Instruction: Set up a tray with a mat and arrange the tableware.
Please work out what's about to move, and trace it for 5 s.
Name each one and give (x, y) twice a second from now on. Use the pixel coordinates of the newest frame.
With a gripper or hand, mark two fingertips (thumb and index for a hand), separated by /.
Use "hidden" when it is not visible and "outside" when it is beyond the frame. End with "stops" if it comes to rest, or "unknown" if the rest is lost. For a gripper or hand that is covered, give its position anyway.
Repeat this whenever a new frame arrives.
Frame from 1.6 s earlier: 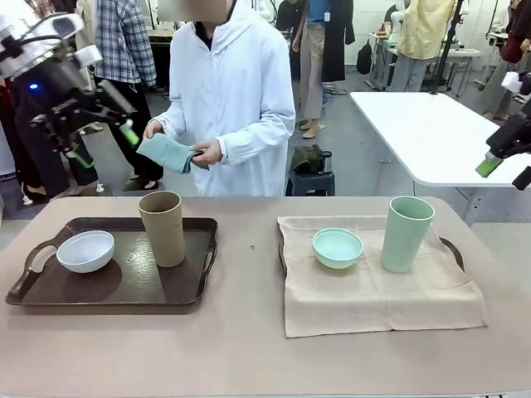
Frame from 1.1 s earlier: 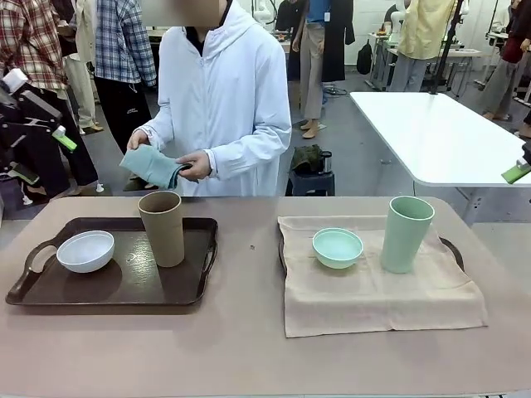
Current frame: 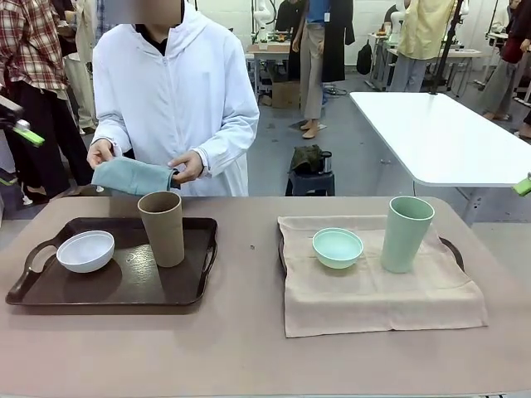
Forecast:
teal cloth mat: (134, 177) (138, 177) (145, 174) (162, 167) (173, 164) (177, 165) (178, 165) (177, 167) (183, 171) (178, 172) (181, 176)
hand on the left: (109, 160)/(96, 167) (111, 161)/(99, 169) (117, 162)/(106, 172) (136, 166)/(129, 182) (151, 161)/(147, 178) (159, 142)/(156, 155) (162, 124)/(161, 136) (173, 130)/(173, 139) (174, 130)/(169, 138) (158, 132)/(153, 138) (125, 131)/(119, 136)
hand on the right: (169, 164)/(173, 177) (171, 163)/(178, 175) (172, 158)/(182, 170) (174, 139)/(185, 149) (176, 128)/(186, 137) (176, 129)/(182, 138) (178, 130)/(176, 140) (181, 133)/(186, 143) (177, 134)/(182, 143) (199, 134)/(199, 141) (237, 137)/(236, 145)
robot's left gripper: (36, 145)/(13, 180) outside outside outside outside outside (6, 161)/outside (15, 166)/outside (27, 177)/outside (32, 184)/outside (34, 182)/outside
robot's right gripper: outside/(519, 194) outside/(525, 201) outside/(525, 201) outside/(525, 200) outside/(525, 200) outside/(525, 201) (526, 214)/(511, 186) (430, 161)/(411, 153) (323, 161)/(305, 171) (283, 164)/(265, 178) (282, 162)/(266, 176)

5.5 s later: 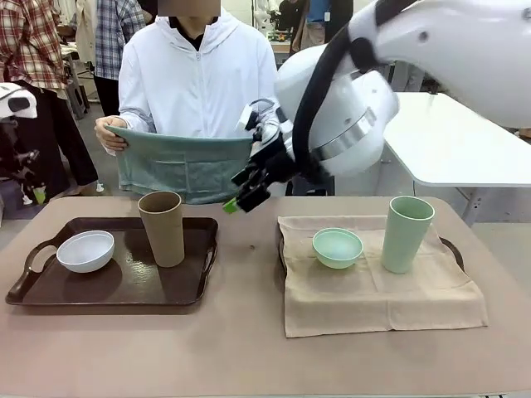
teal cloth mat: (183, 167) (163, 140) (168, 137) (181, 145) (187, 138) (176, 152) (179, 155) (182, 154) (179, 156) (176, 158) (178, 161)
hand on the left: (119, 125)/(119, 137) (123, 80)/(125, 88) (156, 78)/(151, 85) (173, 99)/(169, 105) (155, 114)/(149, 119) (161, 102)/(155, 107) (174, 97)/(168, 103) (170, 101)/(169, 109) (163, 109)/(162, 116) (156, 117)/(156, 124) (130, 112)/(126, 120)
hand on the right: (253, 138)/(252, 147) (241, 155)/(236, 163) outside (179, 96)/(181, 101) (206, 92)/(205, 99) (187, 103)/(187, 109) (169, 103)/(168, 109) (175, 104)/(174, 111) (183, 113)/(180, 119) (190, 121)/(187, 127) (220, 125)/(218, 132)
robot's left gripper: (40, 200)/outside (39, 231)/outside (55, 240)/(12, 243) (60, 239)/(17, 242) (67, 242)/(25, 244) (73, 249)/(32, 246) (74, 257)/(32, 256) (82, 255)/(42, 256) (89, 250)/(52, 250) (89, 253)/(63, 253) (81, 255)/(72, 255)
robot's right gripper: (236, 184)/(227, 208) (209, 212)/(203, 237) (192, 217)/(186, 241) (191, 220)/(184, 242) (189, 224)/(184, 246) (181, 219)/(176, 239) (167, 231)/(162, 251) (164, 234)/(160, 254) (163, 234)/(160, 254) (162, 236)/(159, 254) (157, 245)/(157, 247)

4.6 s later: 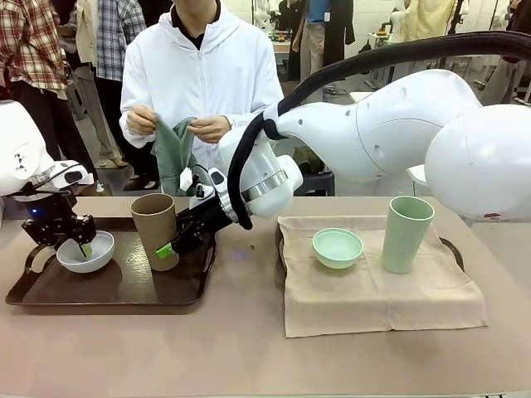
white bowl: (85, 251) (90, 247) (88, 236) (64, 192) (47, 163) (44, 157) stops
tall brown cup: (156, 232) (156, 232) (153, 221) (140, 170) (125, 132) (118, 120) stops
teal cloth mat: (176, 158) (179, 161) (176, 150) (164, 127) (150, 149) (131, 196) (113, 232) (114, 264) (114, 279) stops
hand on the left: (155, 119)/(154, 125) (124, 111)/(119, 119) (103, 95)/(99, 104) (79, 57)/(79, 66) (54, 83)/(49, 91) (29, 152)/(19, 160) (9, 221)/(2, 229) (14, 251)/(5, 262) (51, 223)/(35, 236) (80, 209)/(66, 216) (124, 198)/(112, 203)
hand on the right: (192, 123)/(188, 129) (228, 126)/(225, 133) (256, 107)/(253, 115) (243, 66)/(241, 74) (230, 96)/(231, 104) (215, 173)/(218, 179) (204, 227)/(206, 234) (205, 250)/(213, 262) (214, 226)/(222, 240) (224, 207)/(228, 214) (248, 198)/(252, 203)
robot's left gripper: (85, 254)/(68, 255) (79, 255)/(73, 255) (75, 247)/(73, 248) (50, 201)/(47, 201) (26, 163)/(24, 163) stops
robot's right gripper: (160, 240)/(158, 251) (159, 241)/(158, 250) (159, 230)/(157, 247) (147, 178)/(143, 197) (133, 136)/(128, 158) stops

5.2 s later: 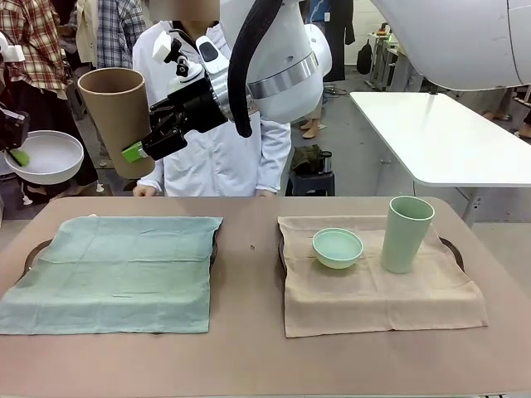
white bowl: (44, 157) (59, 186) (73, 215) (85, 234) (91, 238) (98, 243) (101, 250) (103, 254) stops
tall brown cup: (119, 122) (132, 160) (145, 197) (154, 222) (154, 226) (155, 231) (155, 235) stops
hand on the left: (150, 194)/(139, 198) outside outside outside outside (171, 193)/(166, 199) (166, 193)/(160, 198) stops
robot's left gripper: (24, 162)/(22, 162) (31, 180)/(28, 180) (54, 224)/(52, 225) (68, 247)/(66, 247) (70, 251)/(68, 251) (84, 252)/(82, 253) (94, 259)/(81, 262) (100, 249)/(67, 256) (84, 241)/(52, 243) (71, 224)/(33, 216) (88, 200)/(46, 190)
robot's right gripper: (132, 133)/(126, 155) (146, 168)/(143, 188) (155, 216)/(155, 236) (156, 226)/(156, 245) (156, 226)/(156, 246) (157, 236)/(158, 256) (160, 238)/(162, 259) (166, 236)/(167, 259) (196, 229)/(195, 252) (238, 188)/(218, 200) (274, 198)/(237, 203)

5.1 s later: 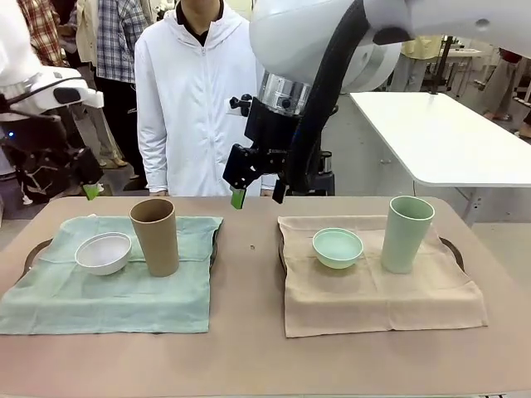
robot's left gripper: (95, 195)/(52, 185) (108, 192)/(64, 182) (106, 190)/(62, 180) (106, 190)/(62, 181) (99, 191)/(54, 185) (99, 192)/(55, 194) (88, 172)/(52, 190) (38, 156)/(17, 188) (2, 156)/outside outside outside
robot's right gripper: (277, 203)/(237, 207) (285, 206)/(242, 207) (284, 206)/(241, 208) (284, 206)/(241, 208) (293, 205)/(252, 205) (386, 200)/(356, 187) (457, 204)/(440, 176) (483, 225)/(476, 193) (515, 238)/(520, 203) (523, 244)/outside (524, 246)/outside

